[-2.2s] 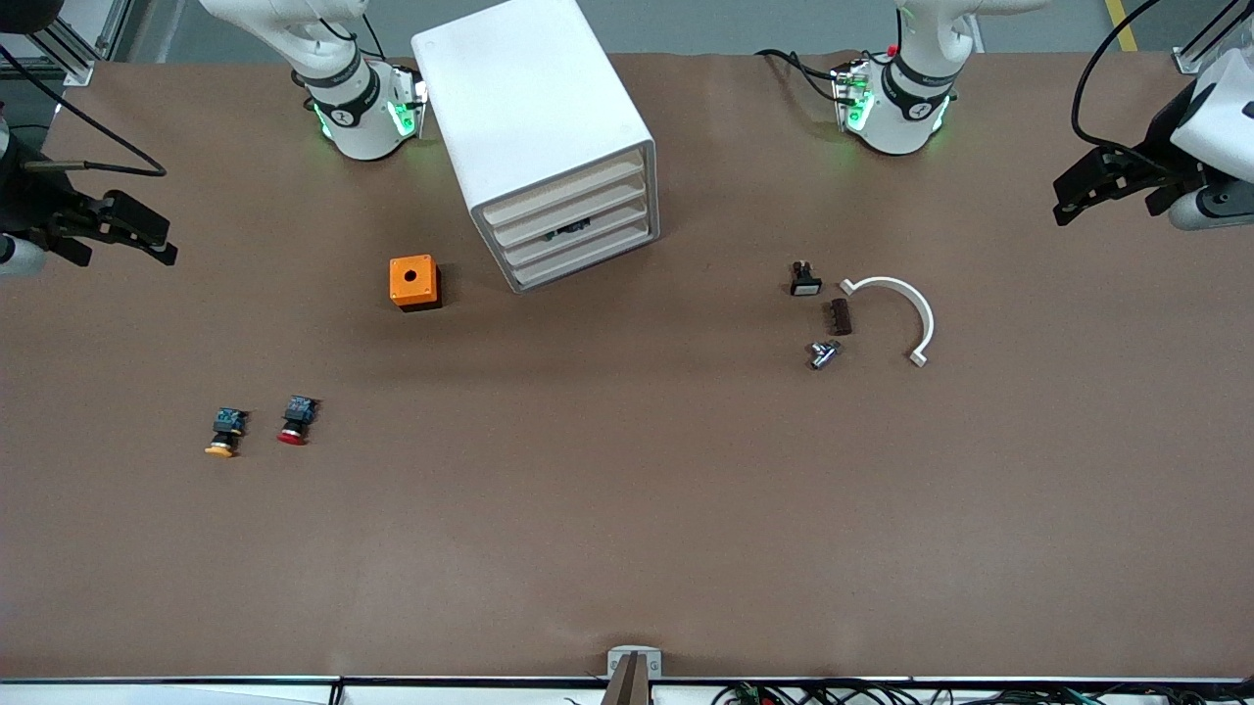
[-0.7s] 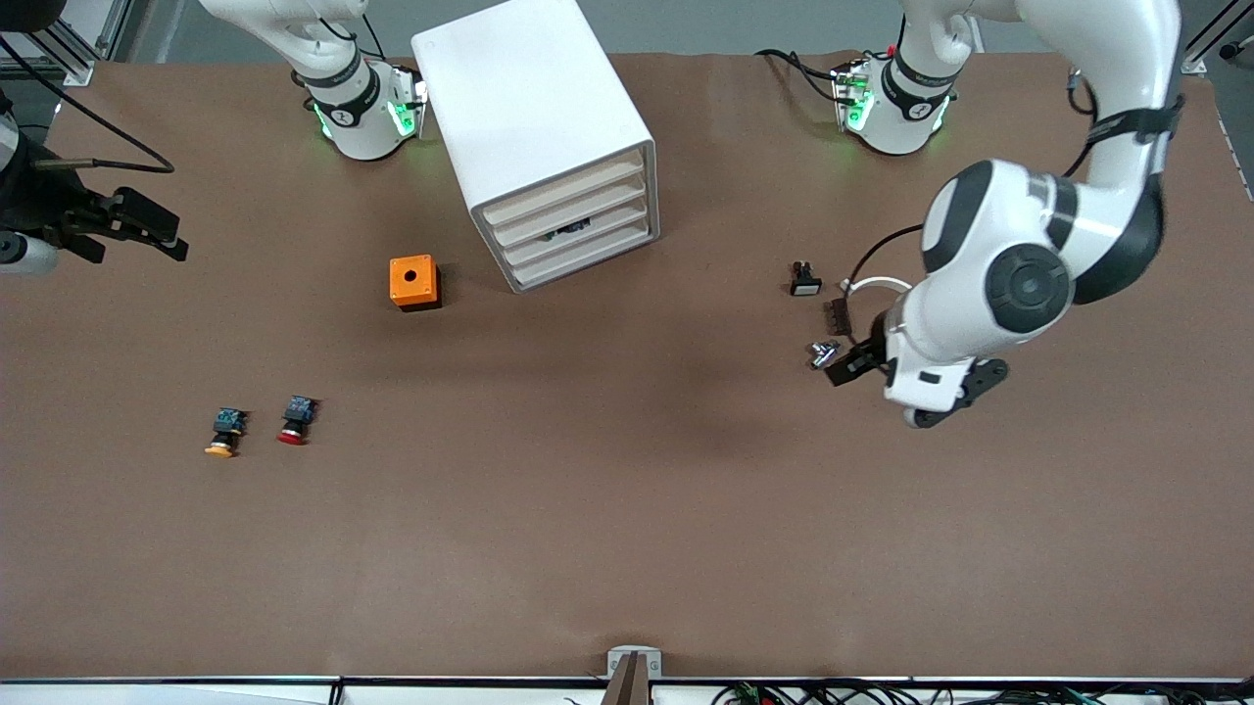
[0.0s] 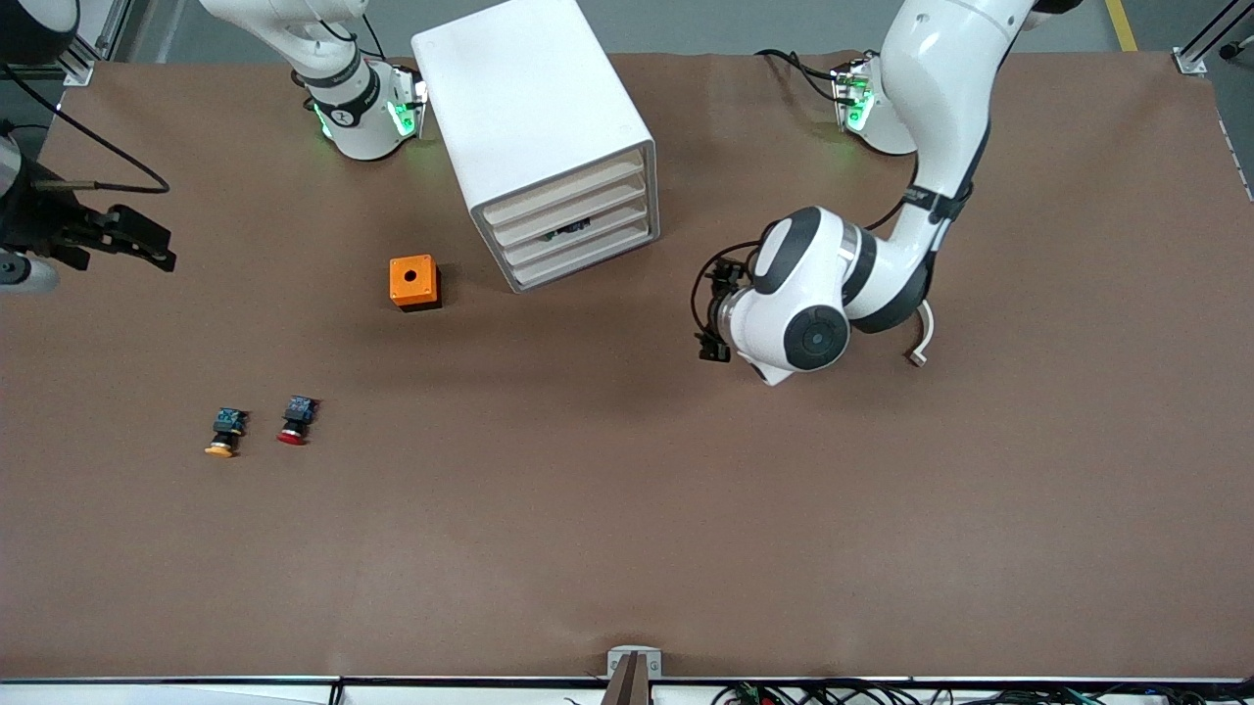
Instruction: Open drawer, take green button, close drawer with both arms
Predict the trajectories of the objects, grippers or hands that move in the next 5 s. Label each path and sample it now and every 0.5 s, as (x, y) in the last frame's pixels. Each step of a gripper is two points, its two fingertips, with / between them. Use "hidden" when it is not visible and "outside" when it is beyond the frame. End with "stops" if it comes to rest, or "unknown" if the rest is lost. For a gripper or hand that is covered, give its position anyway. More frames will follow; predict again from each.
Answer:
white drawer: (549, 184) (549, 184) (549, 184) (549, 184) (553, 195) (568, 232) (573, 244) (579, 256) stops
green push button: (568, 229) (568, 229) (568, 229) (568, 229) (572, 240) (585, 276) (590, 288) (595, 301) (598, 307) (598, 308) (574, 322)
robot's left gripper: (699, 333)/(707, 278) (635, 294)/(631, 248) (609, 249)/(602, 221) (606, 228)/(601, 211) (606, 228)/(604, 222) (635, 296)/(634, 289) (646, 334)/(641, 308) (698, 383)/(694, 331) (730, 412)/(747, 356) (726, 425)/(766, 385) (667, 415)/(711, 386)
robot's right gripper: (90, 263)/(170, 264) (117, 311)/(191, 313) (118, 314)/(189, 325) (224, 293)/(275, 331) (344, 273)/(386, 321) (467, 257)/(501, 305) (544, 249)/(572, 296) (586, 260)/(609, 305) (591, 272)/(613, 316) (598, 291)/(609, 315) (589, 301)/(600, 321)

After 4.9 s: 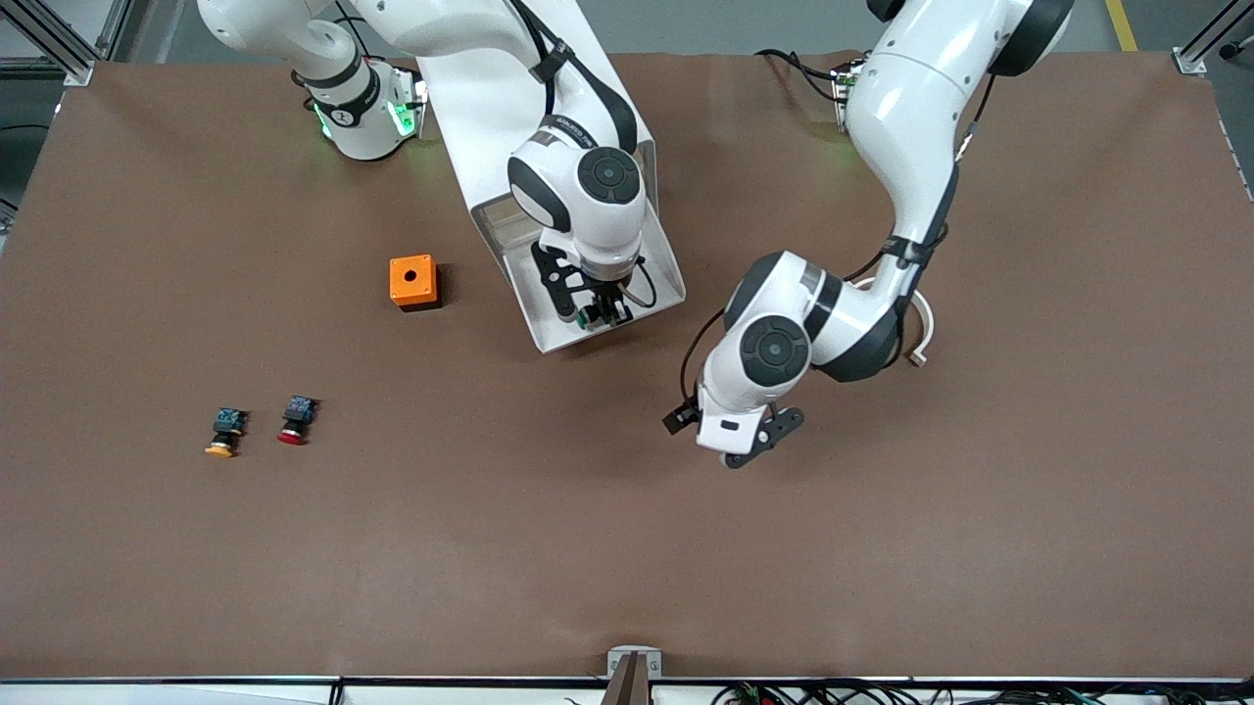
white drawer: (582, 262) (582, 262) (565, 227) (549, 184) stops
green push button: (600, 311) (498, 355) (403, 413) (360, 413) (351, 407) (341, 408) (362, 413) stops
robot's left gripper: (678, 420)/(722, 389) (641, 378)/(683, 349) (593, 315)/(631, 284) (575, 268)/(611, 237) (582, 279)/(617, 246) (662, 349)/(702, 312) (818, 392)/(863, 350) (955, 363)/(1014, 327) (1041, 293)/(1116, 272) (1056, 243)/(1139, 233) (1050, 225)/(1134, 217)
robot's right gripper: (599, 298)/(609, 318) (508, 329)/(524, 347) (396, 400)/(419, 409) (356, 404)/(378, 410) (346, 398)/(367, 403) (336, 397)/(357, 402) (331, 391)/(373, 400) (316, 382)/(366, 391) (234, 356)/(292, 358) (109, 294)/(176, 295) (68, 299)/(142, 299)

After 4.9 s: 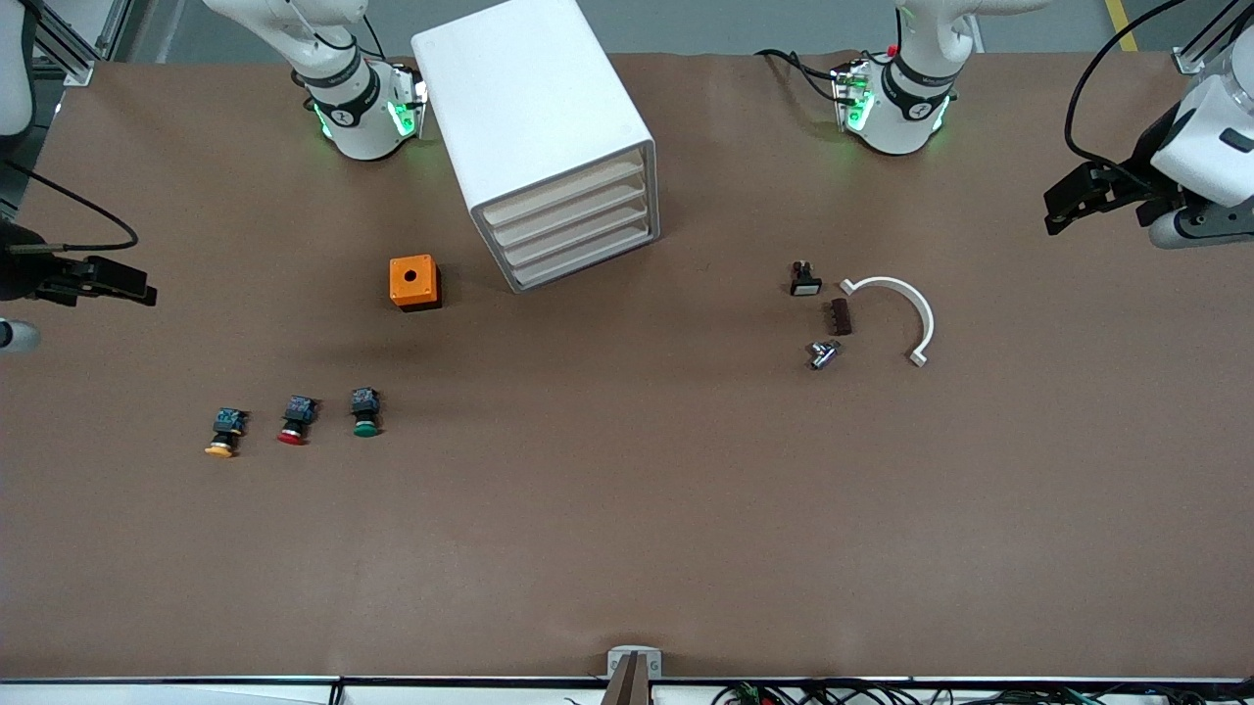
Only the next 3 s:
robot's right gripper: (78, 298)/(151, 298) (70, 299)/(145, 298) (56, 284)/(135, 281) (37, 249)/(120, 245) (50, 251)/(130, 247) (58, 245)/(138, 241) (68, 248)/(148, 243)

